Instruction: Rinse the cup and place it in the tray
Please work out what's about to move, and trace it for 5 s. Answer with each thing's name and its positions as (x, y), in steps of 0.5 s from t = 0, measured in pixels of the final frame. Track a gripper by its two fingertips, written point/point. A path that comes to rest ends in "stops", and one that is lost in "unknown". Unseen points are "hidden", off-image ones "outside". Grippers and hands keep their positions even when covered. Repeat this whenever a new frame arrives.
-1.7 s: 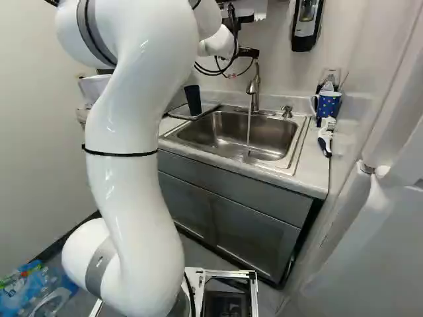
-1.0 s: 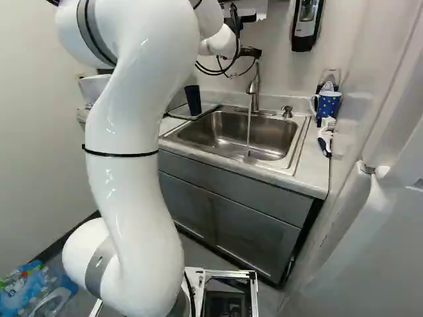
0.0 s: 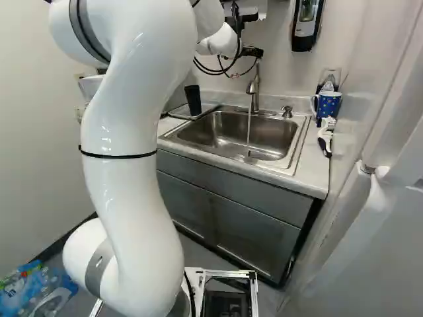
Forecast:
black gripper with orange tips: (233, 53)/(262, 55) (231, 55)/(260, 58) (229, 58)/(258, 61) (227, 60)/(257, 63) (225, 60)/(255, 62) (223, 60)/(253, 62) (217, 61)/(249, 63) (213, 65)/(244, 65) (210, 74)/(241, 75) (207, 83)/(239, 84) (206, 92)/(240, 95)

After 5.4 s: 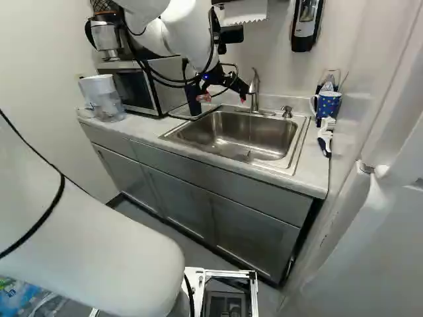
black gripper with orange tips: (208, 99)/(243, 102) (208, 99)/(243, 102) (208, 90)/(243, 92) (209, 78)/(245, 81) (215, 66)/(250, 69) (220, 61)/(254, 64) (222, 59)/(255, 62) (225, 59)/(256, 60) (227, 59)/(257, 60) (228, 60)/(257, 61) (228, 63)/(257, 64)

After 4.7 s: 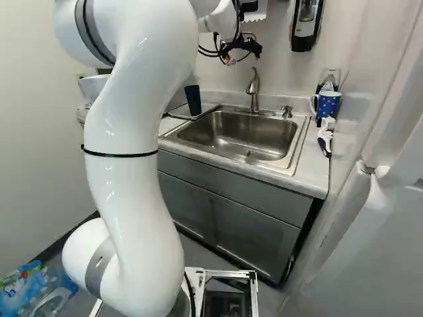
black gripper with orange tips: (229, 60)/(257, 61) (228, 66)/(257, 66) (228, 69)/(255, 70) (224, 69)/(251, 70) (218, 69)/(246, 69) (210, 70)/(239, 72) (204, 75)/(236, 77) (204, 86)/(236, 86) (206, 95)/(239, 96) (212, 98)/(245, 99) (212, 98)/(245, 99)

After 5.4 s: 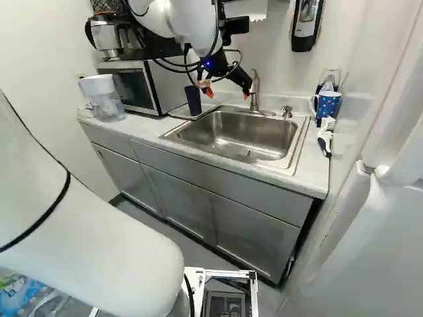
metal faucet handle: (256, 75) (257, 74) (260, 73) (262, 71) (265, 70) (268, 69) (263, 69) stops
black gripper with orange tips: (212, 98)/(245, 99) (212, 98)/(245, 99) (212, 98)/(245, 99) (212, 98)/(245, 99) (212, 98)/(245, 99) (213, 98)/(246, 100) (213, 98)/(246, 100) (213, 98)/(246, 100) (212, 99)/(245, 100) (211, 102)/(243, 103) (207, 108)/(239, 109)

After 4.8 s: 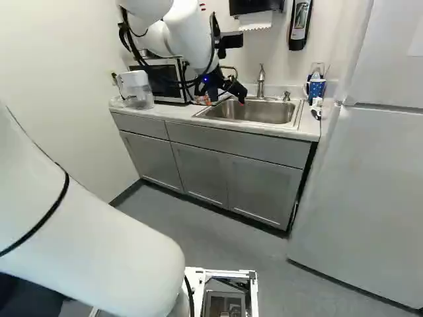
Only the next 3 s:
black gripper with orange tips: (209, 104)/(241, 105) (203, 112)/(235, 114) (198, 120)/(229, 123) (190, 131)/(222, 133) (185, 139)/(217, 142) (181, 145)/(214, 148) (179, 150)/(212, 152)

